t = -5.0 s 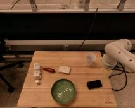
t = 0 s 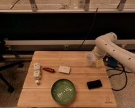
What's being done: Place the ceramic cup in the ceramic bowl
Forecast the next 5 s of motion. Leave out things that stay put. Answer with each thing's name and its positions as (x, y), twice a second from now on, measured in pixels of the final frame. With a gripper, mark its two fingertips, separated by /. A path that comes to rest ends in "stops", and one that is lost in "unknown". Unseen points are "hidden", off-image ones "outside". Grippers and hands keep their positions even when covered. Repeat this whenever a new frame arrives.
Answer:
robot's right gripper: (97, 67)/(92, 54) (97, 67)/(92, 55) (96, 67)/(91, 55) (95, 68)/(90, 55) (95, 68)/(90, 56) (94, 68)/(89, 56) (94, 68)/(89, 57) (94, 69)/(88, 57) (93, 70)/(88, 60) (91, 66)/(89, 63) (90, 65)/(90, 64)

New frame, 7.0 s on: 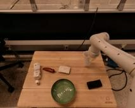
translucent plastic cup: (87, 58) (87, 58) (86, 58) (84, 58) (82, 59) (80, 61) (78, 63) (76, 65) (75, 67) (73, 69) (72, 71)
robot's right gripper: (90, 62)/(89, 61) (89, 61)/(89, 61) (89, 61)/(88, 60) (88, 61)/(87, 61) (85, 62)/(85, 61) (83, 64)/(83, 63) (82, 66)/(81, 66) (80, 69)/(79, 68) (78, 70)/(78, 70) (78, 73)/(77, 72) (77, 75)/(76, 74)

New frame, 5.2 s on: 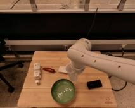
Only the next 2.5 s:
translucent plastic cup: (72, 72) (71, 74) (70, 76) (69, 78) (68, 79) (67, 80)
robot's right gripper: (76, 76)/(75, 75) (75, 78)/(74, 78) (74, 80)/(73, 80) (73, 82)/(72, 81) (72, 83)/(72, 82) (71, 84)/(71, 83)

